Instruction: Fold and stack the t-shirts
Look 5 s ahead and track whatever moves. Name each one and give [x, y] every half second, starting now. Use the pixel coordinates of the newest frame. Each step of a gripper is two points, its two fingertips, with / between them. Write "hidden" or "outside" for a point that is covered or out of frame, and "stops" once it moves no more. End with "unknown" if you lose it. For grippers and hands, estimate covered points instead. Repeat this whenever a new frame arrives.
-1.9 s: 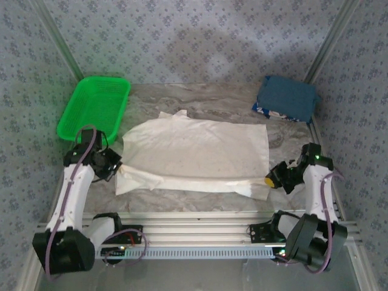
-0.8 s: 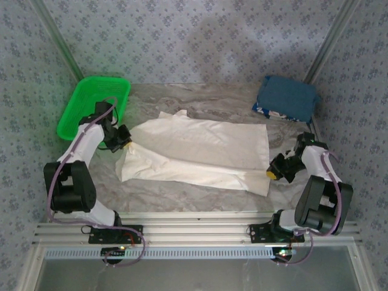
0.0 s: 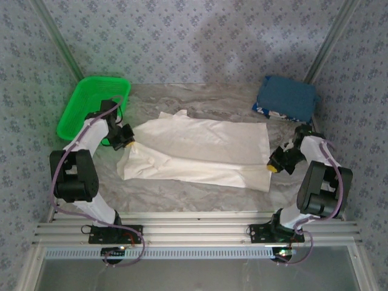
robot's left gripper: [132, 142]/[132, 142] [134, 143]/[134, 143] [136, 141]/[139, 138] [128, 135]/[139, 125] [132, 176]/[141, 167] [129, 177]/[136, 171] [127, 174]/[133, 169] [135, 158]/[145, 150] [159, 161]/[164, 158] [159, 166]/[166, 160] [159, 167]/[166, 160]
robot's right gripper: [276, 168]/[277, 168] [275, 166]/[276, 166] [274, 161]/[277, 163] [276, 158]/[285, 164] [267, 181]/[275, 187] [272, 178]/[274, 180] [277, 178]/[278, 179] [274, 161]/[283, 167] [259, 165]/[259, 165] [255, 156]/[257, 158] [250, 146]/[257, 151]

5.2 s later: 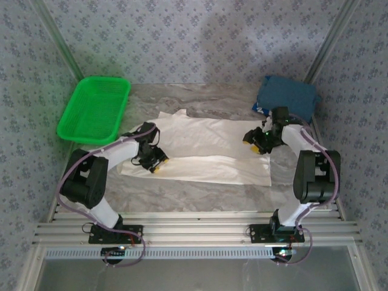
white t-shirt: [195, 149] [195, 149] [195, 149] [195, 149] [196, 148] [196, 147] [196, 147] [196, 148] [195, 157] [195, 164] [195, 164]
robot's left gripper: [160, 167]/[166, 161] [164, 161]/[164, 161] [165, 145]/[165, 145] [171, 137]/[171, 137] [172, 136]/[178, 135] [154, 134]/[169, 126] [139, 150]/[151, 141] [144, 161]/[153, 153] [138, 180]/[147, 171] [139, 131]/[152, 120] [150, 131]/[160, 127]
robot's right gripper: [250, 140]/[258, 145] [250, 132]/[260, 138] [250, 130]/[261, 138] [246, 132]/[262, 142] [245, 135]/[261, 144] [239, 149]/[256, 157] [250, 146]/[268, 156] [253, 140]/[269, 149] [252, 148]/[269, 156] [252, 141]/[270, 149] [251, 128]/[269, 136]

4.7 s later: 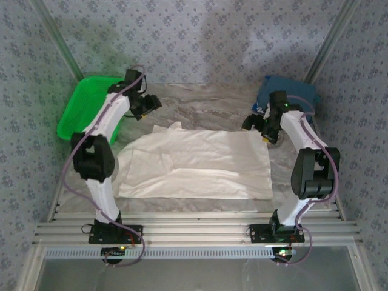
robot's left gripper: [147, 114]/[158, 107] [149, 129]/[159, 124] [150, 126]/[159, 123] [151, 126]/[157, 124] [153, 126]/[158, 125] [156, 126]/[160, 125] [161, 125]/[161, 125] [159, 105]/[159, 105] [151, 107]/[151, 107] [146, 105]/[146, 105] [139, 102]/[139, 102]
robot's right gripper: [252, 126]/[271, 134] [250, 136]/[268, 143] [250, 137]/[268, 144] [255, 136]/[272, 145] [258, 136]/[275, 145] [259, 135]/[275, 144] [267, 135]/[283, 145] [264, 123]/[276, 129] [263, 124]/[272, 127] [267, 126]/[269, 126] [269, 122]/[269, 123]

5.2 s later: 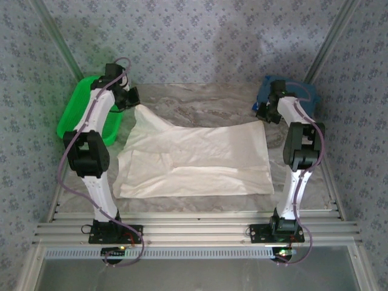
white t-shirt: [192, 158] [192, 159] [193, 162] [194, 168] [194, 172] stops
robot's left gripper: [138, 102]/[138, 102] [136, 107]/[136, 107] [129, 126]/[129, 126] [120, 152]/[120, 152] [119, 176]/[119, 176] [121, 188]/[122, 187] [112, 188]/[122, 178] [145, 165]/[156, 160] [156, 165]/[164, 163] [159, 169]/[164, 168] [164, 184]/[170, 183]
robot's right gripper: [270, 115]/[271, 116] [272, 118]/[272, 118] [278, 125]/[278, 125] [280, 141]/[281, 141] [279, 152]/[279, 152] [278, 155]/[279, 155] [271, 153]/[286, 162] [249, 141]/[268, 147] [244, 140]/[263, 146] stops

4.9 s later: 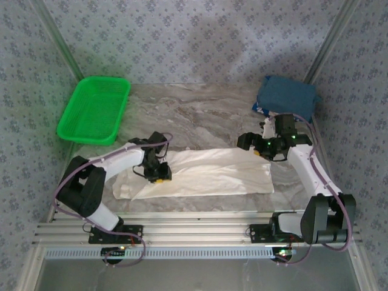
white t-shirt: [194, 173] [193, 173] [193, 173] [196, 168] [200, 160] [205, 152] [200, 142] [197, 142] stops
robot's left gripper: [163, 181]/[169, 179] [159, 173]/[167, 169] [165, 176]/[170, 174] [149, 171]/[154, 168] [151, 169]/[151, 169] [168, 131]/[168, 131] [179, 109]/[181, 109] [181, 100]/[182, 99] [181, 97]/[186, 93] [160, 64]/[171, 55] [164, 176]/[179, 169]
robot's right gripper: [244, 141]/[262, 146] [243, 139]/[261, 144] [243, 139]/[261, 144] [241, 146]/[260, 151] [241, 161]/[259, 166] [236, 160]/[254, 167] [204, 154]/[221, 162] [193, 157]/[208, 169] [190, 165]/[204, 180] [215, 127]/[232, 139] [226, 176]/[240, 179]

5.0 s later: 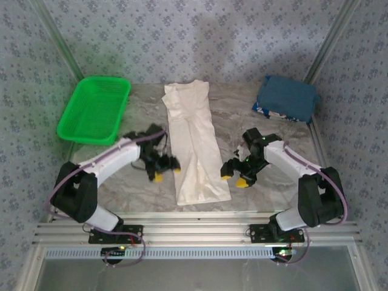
white t-shirt: [195, 144] [195, 144] [195, 144] [196, 144] [195, 143] [197, 149] [196, 136] [194, 130] [193, 127] [193, 124] [194, 123]
robot's left gripper: [164, 178]/[179, 171] [175, 196]/[185, 190] [176, 200]/[184, 195] [177, 200]/[182, 197] [186, 197]/[187, 197] [186, 202]/[186, 202] [185, 178]/[185, 178] [177, 140]/[177, 140] [172, 133]/[172, 133] [174, 132]/[175, 132] [172, 122]/[180, 117]
robot's right gripper: [226, 176]/[240, 180] [222, 189]/[233, 189] [225, 193]/[235, 193] [227, 192]/[238, 191] [229, 192]/[229, 192] [232, 199]/[233, 199] [225, 170]/[226, 170] [219, 134]/[219, 134] [219, 125]/[220, 125] [218, 126]/[218, 126] [214, 116]/[222, 120]

